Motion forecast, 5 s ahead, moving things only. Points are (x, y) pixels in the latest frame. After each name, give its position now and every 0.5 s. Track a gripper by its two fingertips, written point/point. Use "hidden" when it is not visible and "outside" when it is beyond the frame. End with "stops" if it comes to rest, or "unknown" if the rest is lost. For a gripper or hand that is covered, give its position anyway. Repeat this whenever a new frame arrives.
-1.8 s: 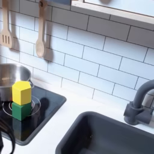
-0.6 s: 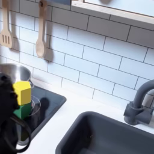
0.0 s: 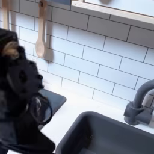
yellow hexagonal block: hidden (22, 93) (22, 93) (22, 93) (22, 93) (22, 93) (22, 93) (22, 93) (22, 93) (21, 93) (18, 93)
gripper: outside (20, 139)/(50, 147) (30, 122)/(58, 127) (38, 116)/(64, 120) (49, 110)/(74, 116) (49, 106)/(73, 112) (47, 107)/(70, 111) (49, 103)/(71, 107) (48, 100)/(68, 103) (42, 95)/(63, 98) (36, 93)/(57, 96)

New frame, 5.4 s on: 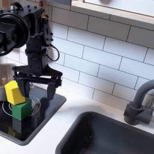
yellow hexagonal block: (15, 93) hidden (0, 97) stops
green block: (22, 109) (23, 109) (23, 109) (23, 109) (23, 109) (23, 109) (22, 109) (21, 109) (20, 108) (22, 103) (25, 89)
gripper: (30, 91)/(50, 93) (25, 89)/(46, 91) (22, 89)/(43, 92) (17, 91)/(39, 94) (16, 96)/(37, 99) (12, 103)/(32, 106) (10, 106)/(30, 109) (13, 108)/(27, 111) (15, 109)/(26, 111) (18, 104)/(29, 105) (22, 91)/(33, 92)

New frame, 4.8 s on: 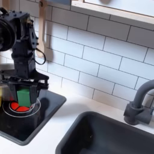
green block: (24, 96) (25, 82) (21, 78) (14, 76) (13, 71) (10, 74) (6, 75) (5, 79) (4, 85) stops
gripper: (21, 96)/(32, 98) (24, 82)/(34, 83) (19, 78)/(29, 79) (11, 76)/(21, 77) (9, 71)/(19, 71) (7, 75)/(17, 75) (3, 75)/(12, 75) (1, 79)/(11, 80) outside/(11, 81) outside/(11, 81) outside/(12, 75)

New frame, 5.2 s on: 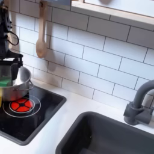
gripper: outside/(13, 73) outside/(14, 75) outside/(17, 74) (2, 79)/(23, 80) (6, 87)/(27, 88) (6, 98)/(28, 101) outside/(17, 113) outside/(9, 125) outside/(8, 137) outside/(11, 138) outside/(11, 139)

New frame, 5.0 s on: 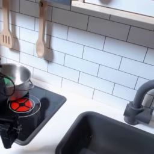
gripper: outside/(11, 139) outside/(11, 139) outside/(11, 139) outside/(11, 139) outside/(11, 139) outside/(9, 145) outside/(7, 145) outside/(3, 133) outside (3, 107)/(3, 107) (4, 91)/(4, 91)

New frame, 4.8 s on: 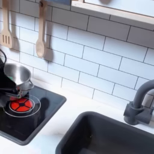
gripper: (5, 98)/(5, 98) (6, 80)/(6, 80) (9, 66)/(9, 66) (7, 59)/(7, 59) (6, 51)/(6, 51) (11, 40)/(11, 40) (17, 31)/(17, 31) (15, 25)/(15, 25) (16, 17)/(16, 17) (14, 10)/(14, 10) (12, 7)/(12, 7)

